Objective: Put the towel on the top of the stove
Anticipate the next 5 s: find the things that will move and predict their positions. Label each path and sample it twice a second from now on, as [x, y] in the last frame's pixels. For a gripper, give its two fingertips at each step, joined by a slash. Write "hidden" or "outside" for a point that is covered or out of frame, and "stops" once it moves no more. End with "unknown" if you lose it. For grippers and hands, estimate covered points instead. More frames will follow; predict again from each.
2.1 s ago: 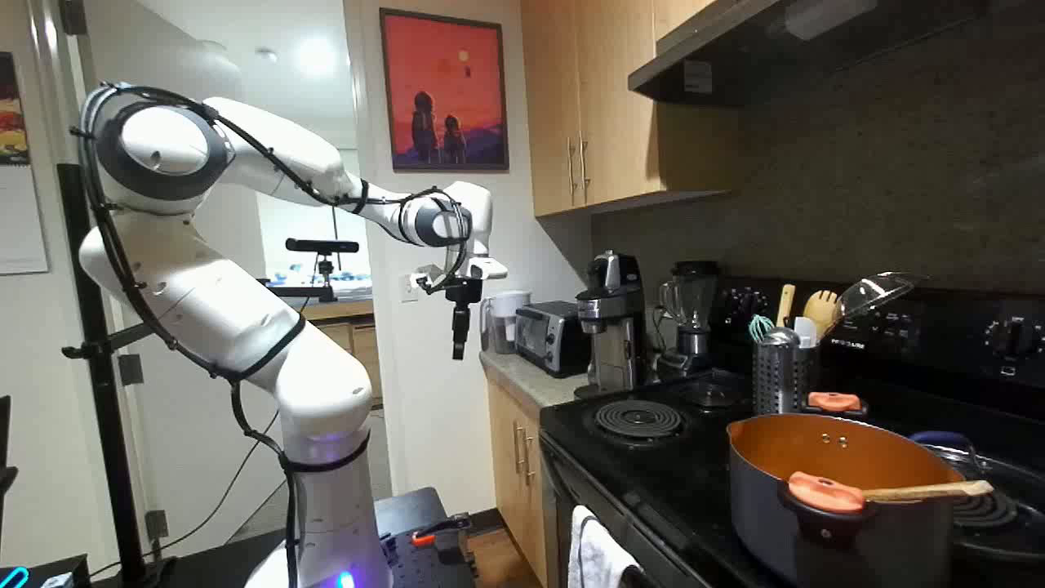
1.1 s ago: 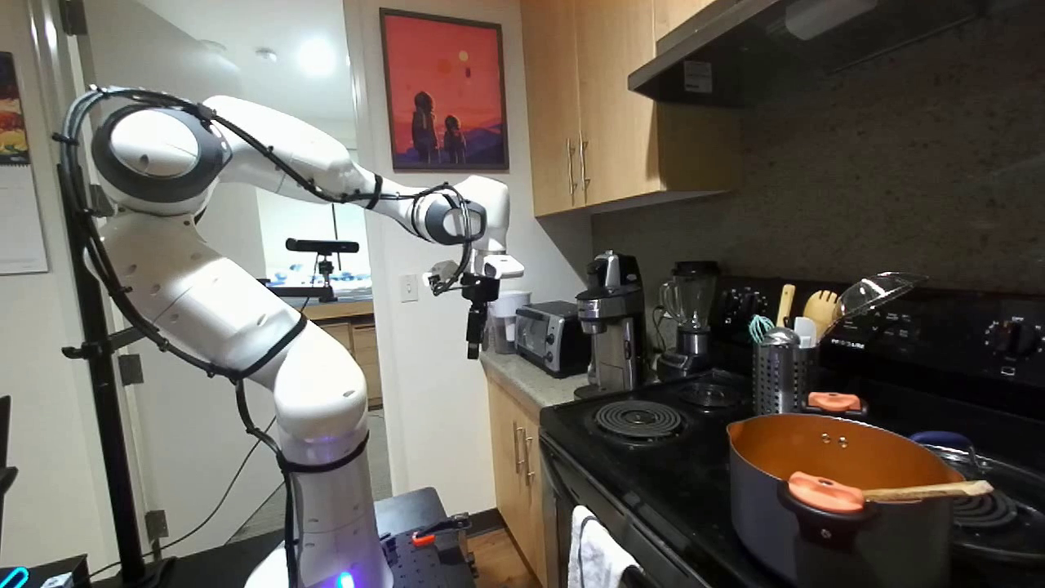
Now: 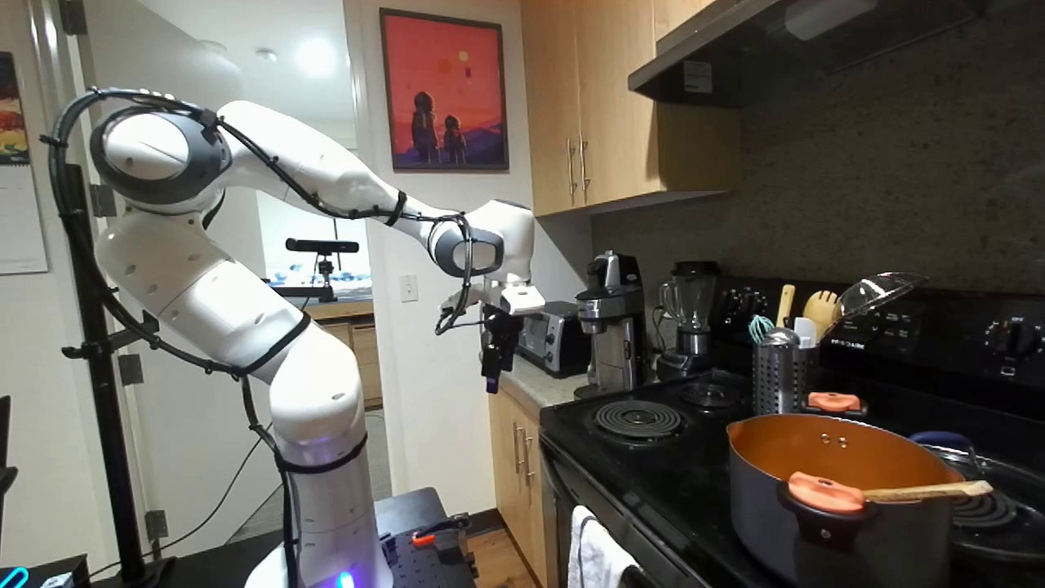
gripper: [493, 392]/[506, 371] [504, 391]/[516, 369] [540, 411]/[556, 387] [552, 450]/[575, 425] [555, 485]/[586, 463] [556, 487]/[587, 465] [554, 505]/[591, 490] [551, 531]/[592, 518] [566, 542]/[605, 524] [573, 553]/[609, 535] [593, 542]/[607, 534]

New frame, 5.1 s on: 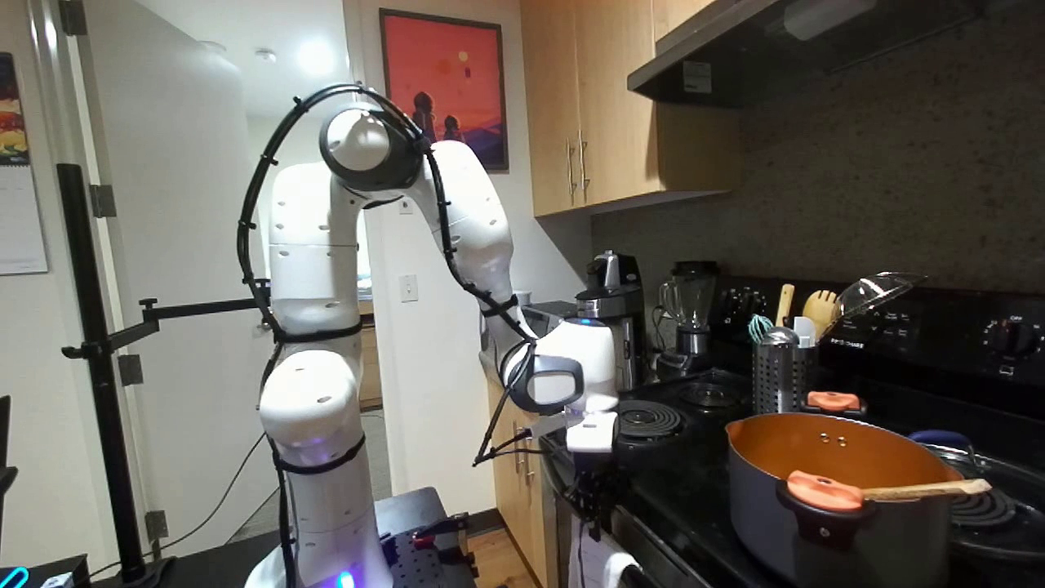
white towel with dark stripes: [598, 554] [596, 548] [598, 528] [600, 500] [609, 466] [624, 430] [640, 394] [648, 400] [660, 396] [673, 370] [680, 380]
gripper: [595, 539]/[606, 532] [603, 517]/[603, 517] [610, 475]/[610, 475] [604, 424]/[604, 424] [607, 365]/[608, 365] [626, 298]/[626, 298] [636, 282]/[637, 282] [641, 299]/[641, 299] [655, 288]/[656, 287] [664, 264]/[664, 263] [673, 283]/[674, 283]

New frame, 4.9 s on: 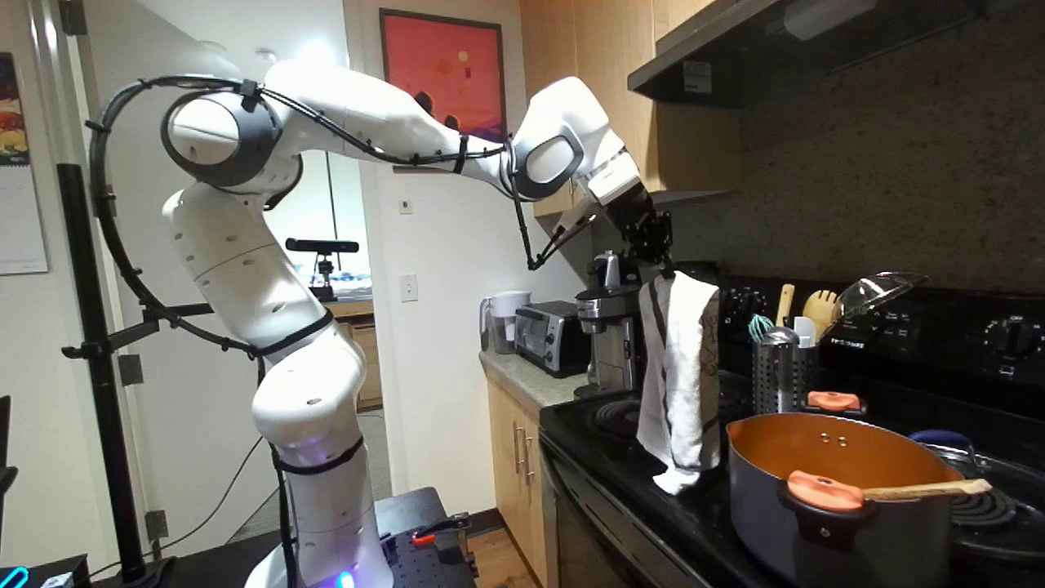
white towel with dark stripes: [679, 376] [683, 408] [679, 432] [678, 448] [679, 458] [679, 462] stops
gripper: [672, 277]/[672, 277] [678, 333]/[678, 333] [676, 375]/[677, 375] [676, 404]/[677, 404] [678, 425]/[678, 425] [676, 439]/[676, 439] [670, 443]/[683, 435] [666, 419]/[693, 399] [665, 378]/[691, 356] [632, 342]/[660, 318] [613, 337]/[643, 313]

